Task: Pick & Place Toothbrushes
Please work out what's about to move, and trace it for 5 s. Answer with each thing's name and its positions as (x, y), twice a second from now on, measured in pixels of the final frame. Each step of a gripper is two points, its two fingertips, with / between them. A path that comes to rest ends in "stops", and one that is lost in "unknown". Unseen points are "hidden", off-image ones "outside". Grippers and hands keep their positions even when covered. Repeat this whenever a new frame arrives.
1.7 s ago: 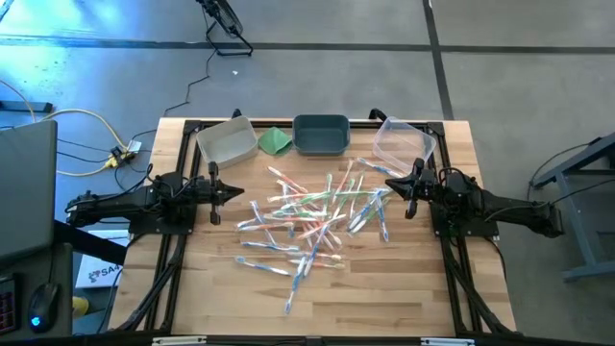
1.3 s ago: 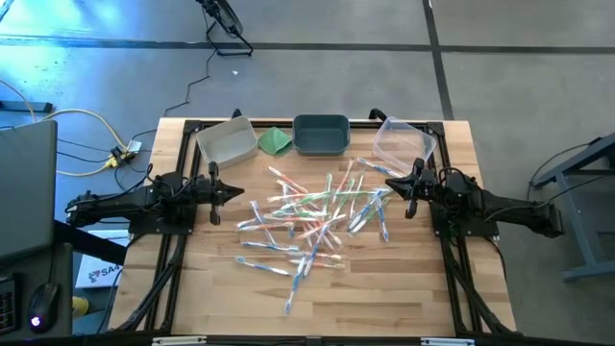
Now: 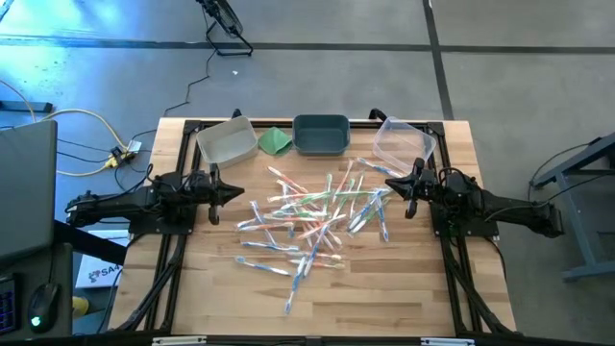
robot's right gripper: (385, 181)/(385, 181) (385, 181)/(385, 181) (385, 183)/(385, 183) (389, 179)/(389, 179) (383, 176)/(383, 176) (371, 175)/(371, 174) (366, 182)/(366, 182) (364, 196)/(364, 196) (363, 199)/(363, 199) (360, 199)/(361, 195) (359, 202)/(360, 193)

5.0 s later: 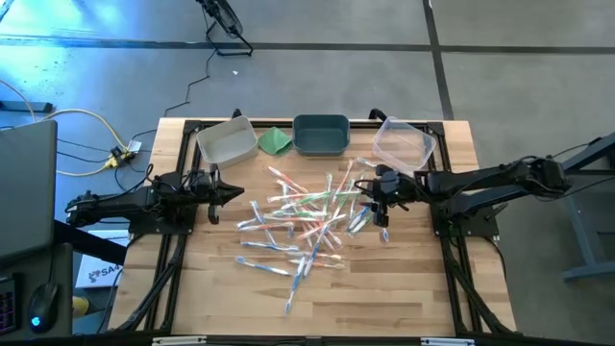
blue wrapped toothbrush: (364, 210) (364, 210) (364, 210) (364, 209) (364, 207) (364, 206) (363, 203) (361, 199) (347, 186) (340, 180) (333, 176)
robot's right gripper: (359, 202)/(360, 193) (363, 206)/(364, 198) (365, 211)/(366, 204) (365, 212)/(365, 205) (364, 211)/(364, 206) (364, 212)/(364, 210) (364, 211)/(364, 210) (359, 205)/(359, 204) (347, 185)/(347, 183) (343, 183)/(343, 182) (339, 167)/(339, 166)

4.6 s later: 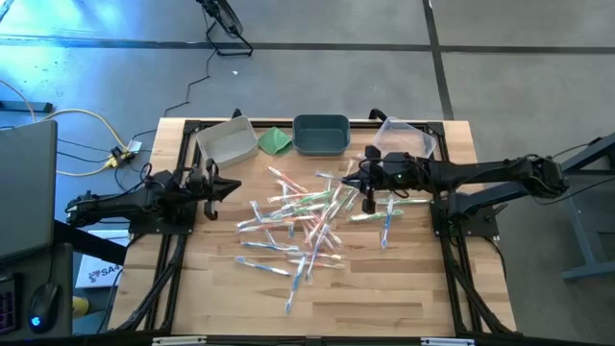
blue wrapped toothbrush: (339, 179) (332, 175) (324, 171) (320, 169) stops
robot's left gripper: (241, 184)/(241, 184) (243, 181)/(243, 182) (244, 168)/(246, 176) (259, 169)/(260, 176) (286, 166)/(287, 174) (300, 162)/(302, 170) (308, 164)/(309, 172) (310, 165)/(311, 173) stops
robot's right gripper: (341, 179)/(342, 178) (339, 167)/(339, 166) (330, 169)/(330, 167) (317, 170)/(317, 169) (316, 171)/(317, 170) stops

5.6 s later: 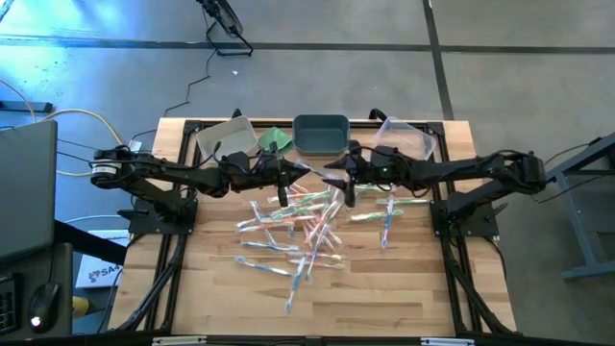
blue wrapped toothbrush: (317, 172) (298, 154) (273, 137) (254, 126) (236, 116) (226, 125) (220, 126) (221, 131) (222, 136) (223, 140) (226, 146)
robot's left gripper: (310, 168)/(310, 170) (296, 147)/(296, 149) (270, 134)/(271, 135) (258, 124)/(259, 125) (238, 116)/(239, 117) (227, 123)/(228, 123) (223, 118)/(224, 119) (233, 129)/(234, 130) (223, 134)/(224, 135) (228, 132)/(229, 132) (229, 133)/(232, 135)
robot's right gripper: (324, 179)/(325, 167) (351, 168)/(355, 156) (353, 168)/(356, 159) (354, 171)/(355, 168) (359, 180)/(359, 178) stops

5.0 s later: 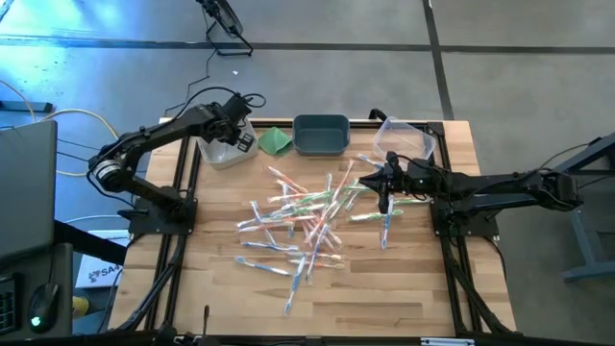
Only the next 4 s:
robot's left gripper: (229, 133)/(232, 135) (226, 131)/(234, 135) (239, 124)/(241, 126) (257, 132)/(257, 133) (264, 149)/(264, 149) (269, 163)/(270, 164) (270, 176)/(270, 177) (270, 184)/(270, 185) (269, 186)/(269, 187)

